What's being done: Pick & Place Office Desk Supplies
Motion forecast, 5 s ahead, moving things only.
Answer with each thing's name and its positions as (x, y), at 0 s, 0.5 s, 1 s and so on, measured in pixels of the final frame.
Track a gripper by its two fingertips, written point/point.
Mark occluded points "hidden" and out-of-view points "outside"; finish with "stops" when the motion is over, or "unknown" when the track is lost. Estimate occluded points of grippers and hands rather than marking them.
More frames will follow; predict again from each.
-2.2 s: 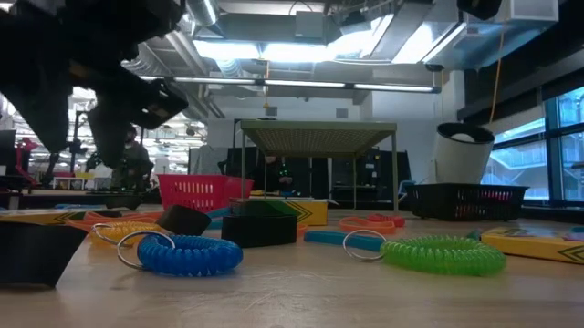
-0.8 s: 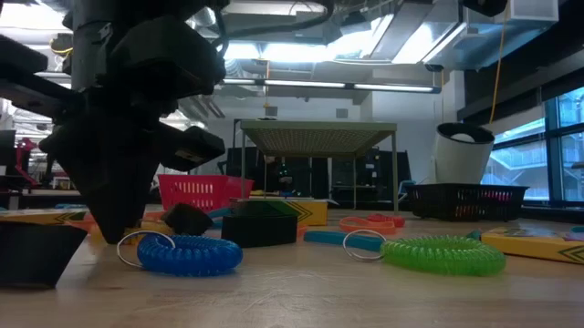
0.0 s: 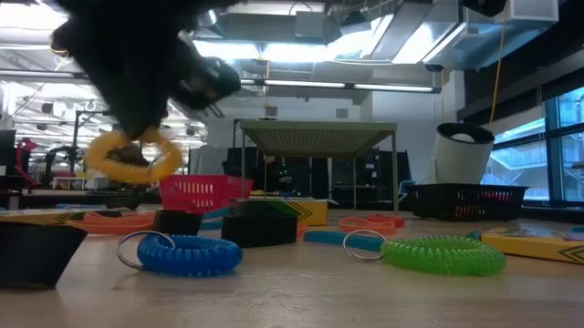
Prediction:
yellow coil keychain: (134, 156) (171, 38) hidden hidden hidden hidden hidden hidden hidden hidden hidden
robot's left gripper: (143, 137)/(143, 137) (181, 21)/(181, 21) outside outside outside outside outside outside (27, 60)/outside (145, 107)/(137, 96) (160, 117)/(145, 104)

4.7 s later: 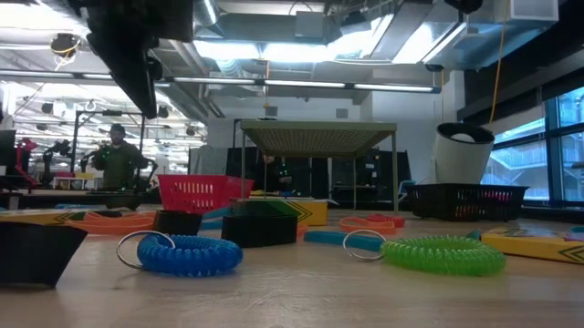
blue coil keychain: (78, 208) (78, 208) (78, 208) (78, 208) (78, 208) (77, 207) (78, 206) (92, 199) (107, 158) (59, 87) (1, 66)
robot's left gripper: (151, 117)/(145, 107) (152, 149)/(143, 143) (102, 157)/(106, 158) (91, 177)/(102, 182) (85, 198)/(98, 201) (73, 218)/(85, 221) (85, 219)/(86, 219) (101, 201)/(101, 201) (124, 154)/(124, 154) (87, 54)/(87, 54) outside

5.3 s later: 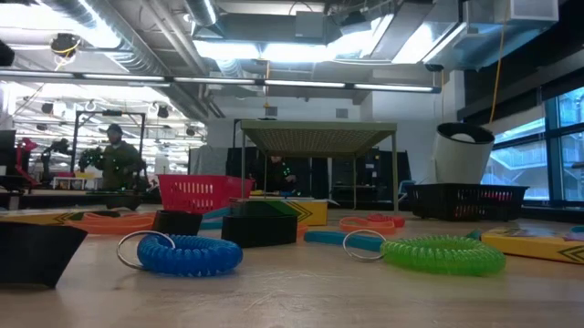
robot's left gripper: outside outside outside outside outside (105, 112)/(110, 107) (129, 156)/(141, 155) (119, 178)/(125, 180) (121, 189)/(122, 193) (119, 202)/(119, 206) (118, 206)/(117, 208)

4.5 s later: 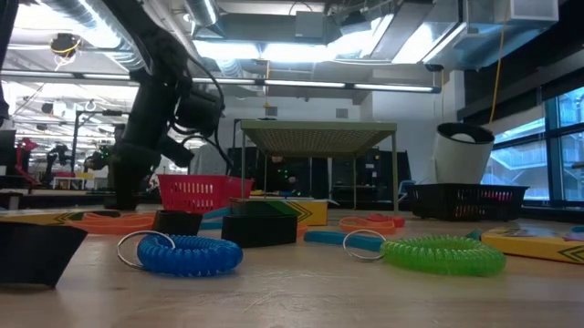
black clip: (121, 201) (118, 196) (115, 191) (111, 168) (84, 111) (50, 61) (11, 46) hidden hidden hidden (291, 4)
robot's left gripper: (119, 202)/(119, 206) (118, 206)/(117, 208) (114, 203)/(114, 203) (116, 174)/(116, 174) (107, 119)/(107, 119) (34, 49)/(34, 48) outside outside outside outside outside

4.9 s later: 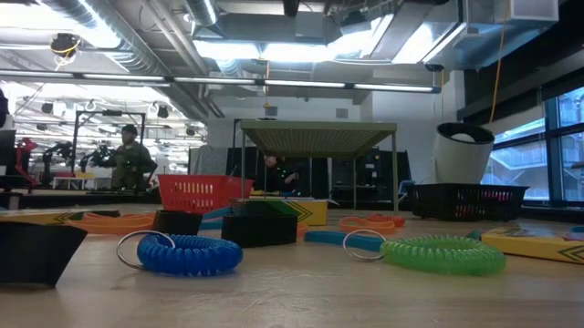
black clip: (291, 5) (291, 4) (292, 3) (290, 2) (287, 2) (285, 1) (354, 30) (422, 59) (454, 101) (453, 141) (450, 160)
robot's left gripper: outside outside outside outside outside outside outside (279, 10)/outside (288, 42)/(289, 29) (286, 64)/(287, 52) (285, 65)/(286, 54)
robot's right gripper: outside outside outside outside outside outside outside (435, 56)/(435, 56) (456, 120)/(456, 120) (455, 149)/(455, 149) (460, 174)/(461, 175)

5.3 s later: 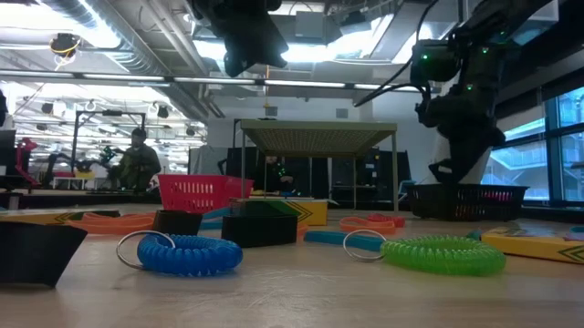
teal band: hidden hidden hidden hidden hidden hidden hidden hidden hidden (558, 168) (469, 92)
robot's left gripper: (284, 65)/(286, 54) (282, 67)/(284, 56) (277, 57)/(279, 46) (277, 53)/(278, 41) (283, 48)/(285, 37) (283, 44)/(284, 31) (282, 42)/(283, 29) (282, 40)/(282, 28) (282, 41)/(282, 28) (262, 17)/(261, 2) outside
robot's right gripper: (455, 177)/(457, 178) (450, 172)/(461, 177) (449, 121)/(455, 126) (516, 93)/(518, 102) (575, 118)/(572, 123) outside outside outside outside (563, 162)/(563, 162) (460, 95)/(460, 95)

